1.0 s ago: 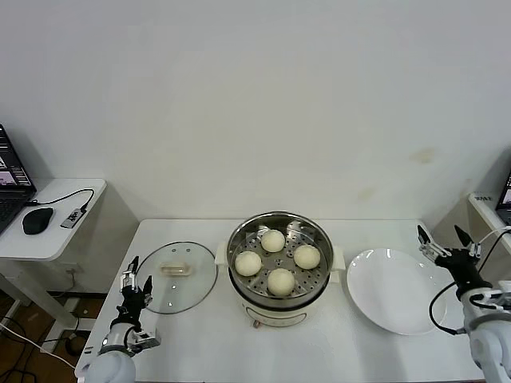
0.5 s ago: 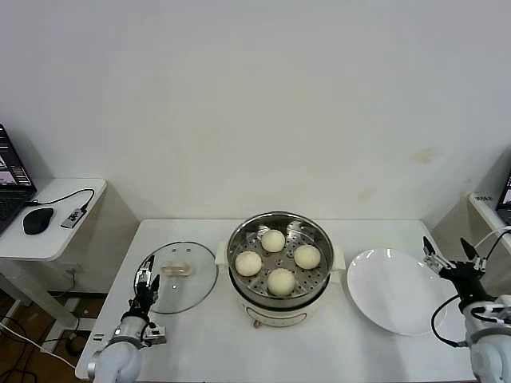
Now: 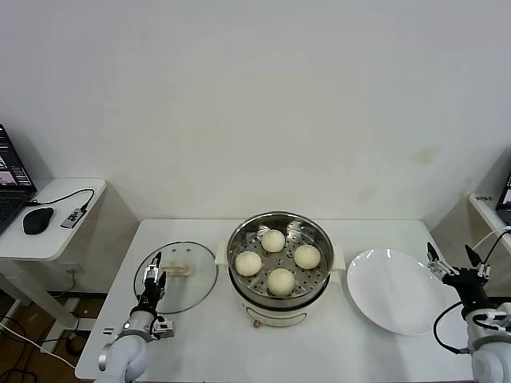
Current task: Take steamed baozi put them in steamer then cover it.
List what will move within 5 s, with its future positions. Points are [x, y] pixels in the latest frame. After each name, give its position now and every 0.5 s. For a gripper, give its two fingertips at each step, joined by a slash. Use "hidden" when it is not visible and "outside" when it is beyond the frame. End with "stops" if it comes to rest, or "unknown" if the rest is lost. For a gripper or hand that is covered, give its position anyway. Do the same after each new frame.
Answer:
glass lid with cream handle: [176, 277] [175, 276] [174, 276] [173, 275] [168, 274] [162, 273] [146, 268] [147, 258] [183, 246] [233, 237] [272, 235]
robot's left gripper: [162, 255]/[167, 274] [166, 251]/[171, 270] [165, 245]/[171, 263] [163, 247]/[169, 262] [165, 253]/[167, 258] [160, 254]/[161, 256] [135, 246]/[136, 248] [124, 231]/[126, 233] [161, 221]/[162, 223] [217, 208]/[218, 210] [264, 207]/[264, 210]
robot's right gripper: [471, 250]/[435, 246] [473, 254]/[437, 249] [472, 256]/[437, 250] [472, 258]/[437, 253] [473, 261]/[437, 256] [475, 262]/[438, 257] [474, 260]/[437, 253] [471, 268]/[434, 261] [475, 274]/[438, 267] [481, 280]/[443, 272] [482, 284]/[444, 276]

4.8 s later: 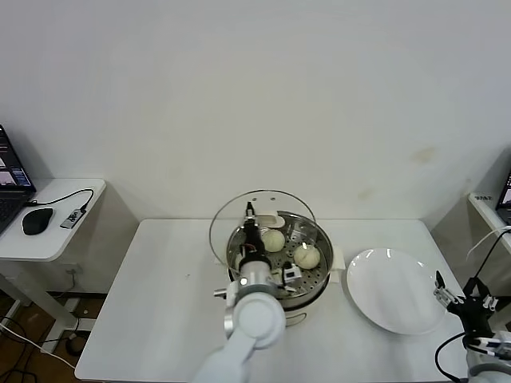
glass lid with cream handle: [263, 231] [286, 239] [282, 248] [281, 251] stops
robot's left gripper: [249, 204]/[250, 206] [278, 210]/[278, 213] [277, 219]/[278, 222] [277, 223]/[277, 226] [276, 225]/[276, 227] [276, 227]/[276, 230] [280, 222]/[282, 238] [271, 223]/[279, 249] [200, 226]/[226, 246] [161, 261]/[196, 270] [155, 301]/[190, 308]
robot's right gripper: [482, 283]/[444, 275] [480, 284]/[443, 276] [480, 285]/[442, 277] [479, 285]/[441, 277] [477, 285]/[440, 278] [477, 286]/[440, 278] [477, 287]/[440, 279] [468, 287]/[432, 281] [430, 288]/[396, 286] [406, 301]/[373, 303] [398, 308]/[365, 312]

